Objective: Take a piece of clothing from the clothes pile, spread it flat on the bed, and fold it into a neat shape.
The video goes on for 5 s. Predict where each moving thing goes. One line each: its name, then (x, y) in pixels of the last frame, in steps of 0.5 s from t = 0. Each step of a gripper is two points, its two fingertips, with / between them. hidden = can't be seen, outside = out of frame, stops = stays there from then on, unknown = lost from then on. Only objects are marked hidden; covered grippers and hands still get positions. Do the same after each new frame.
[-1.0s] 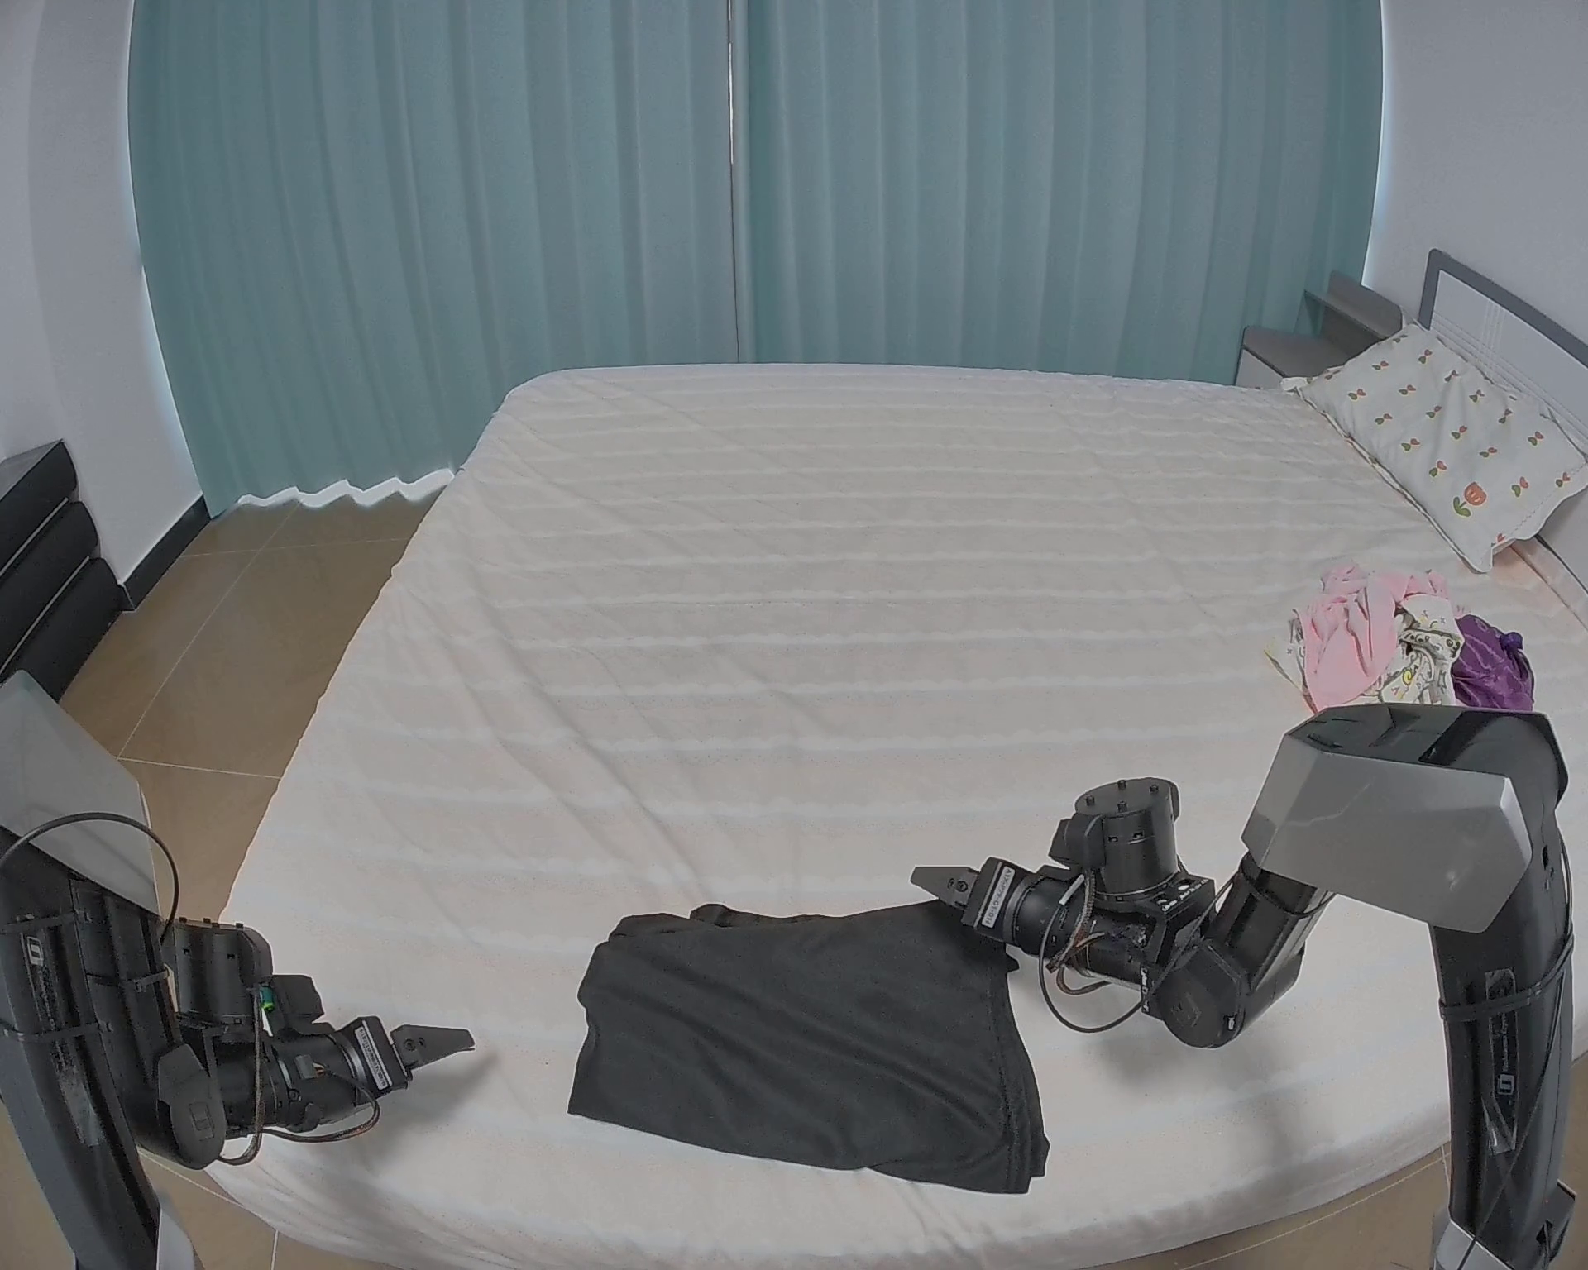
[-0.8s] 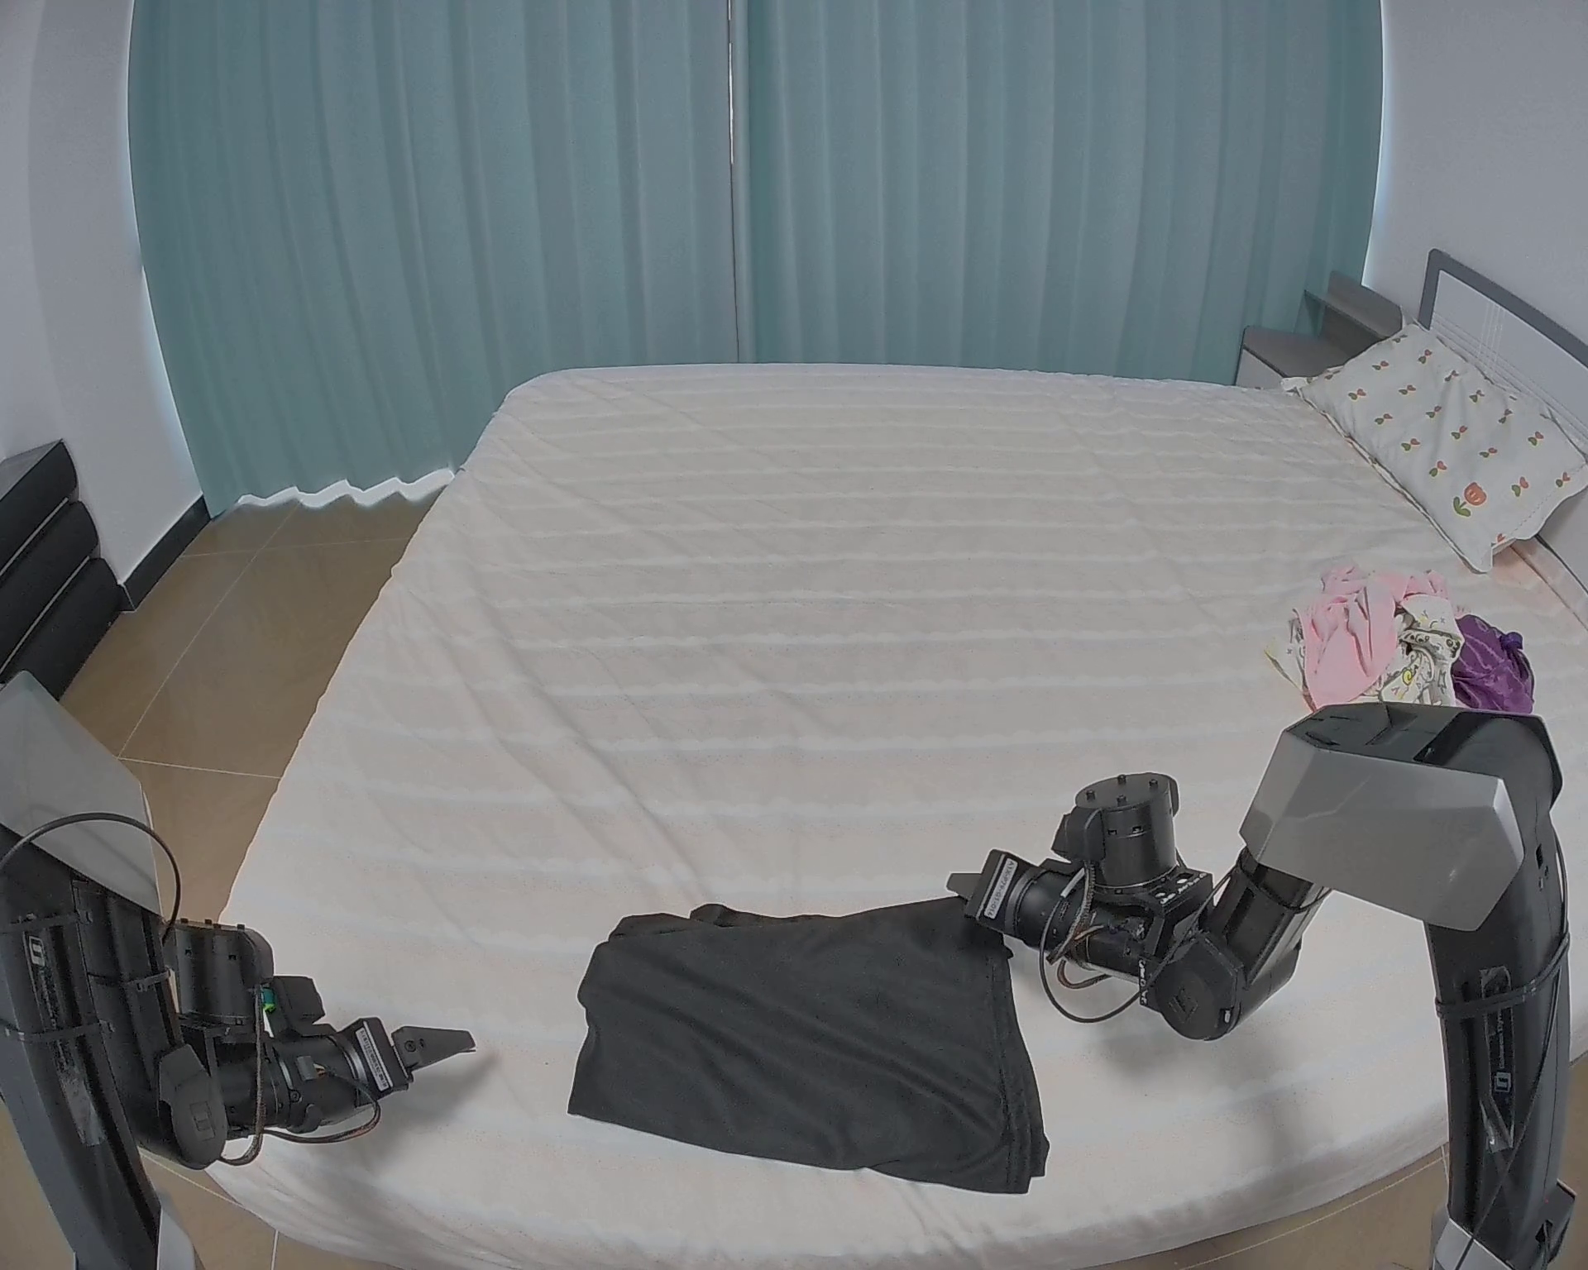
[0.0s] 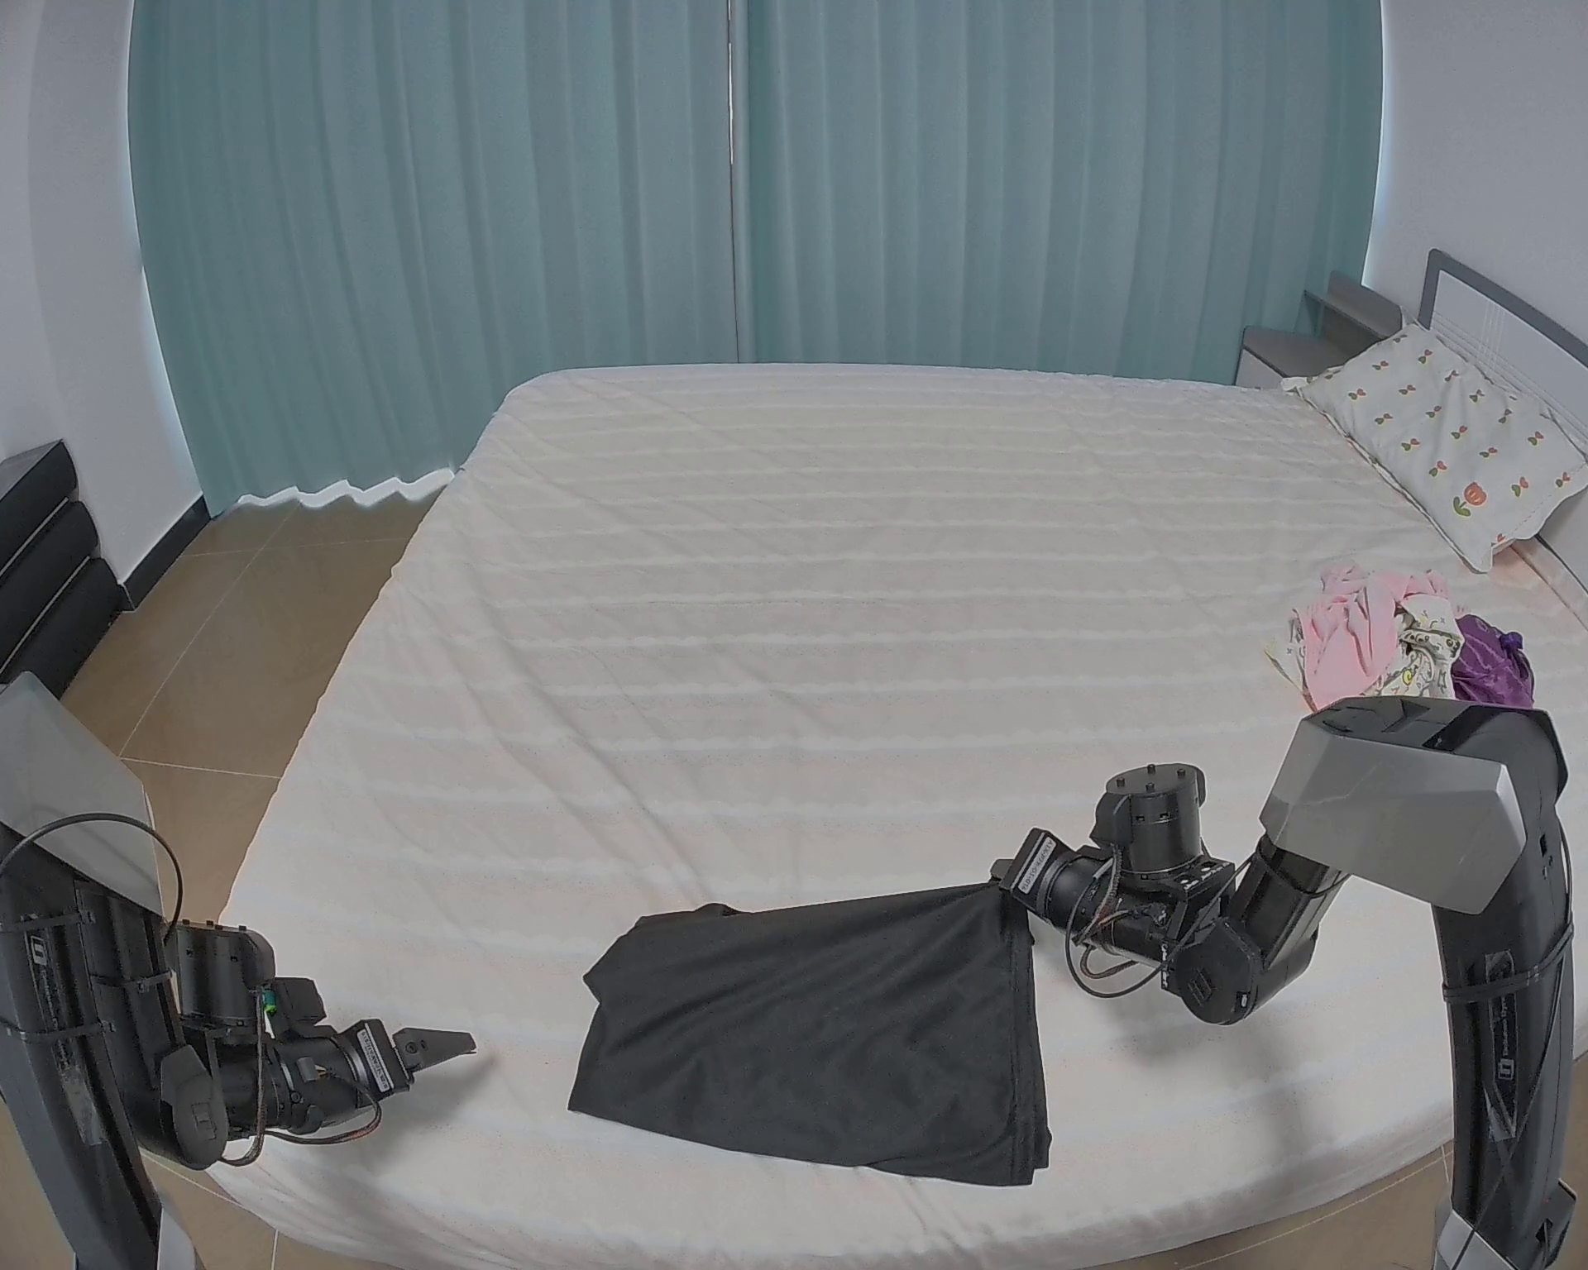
robot's left gripper: (398, 1080)/(469, 1044) (398, 1080)/(468, 1043) (382, 1033)/(450, 994) (334, 948)/(396, 905) (302, 1052)/(359, 1052) (262, 1145)/(309, 1192) (130, 1077)/(196, 1129) (15, 1037)/(118, 1066) (79, 1061)/(192, 1122) stops
robot's right gripper: (999, 864)/(1003, 867) (979, 842)/(1037, 885) (1068, 792)/(1136, 857) (1249, 746)/(1318, 808) (1423, 853)/(1482, 890) (1510, 996)/(1565, 1000) (1532, 1024)/outside (1499, 1062)/(1582, 1011) stops

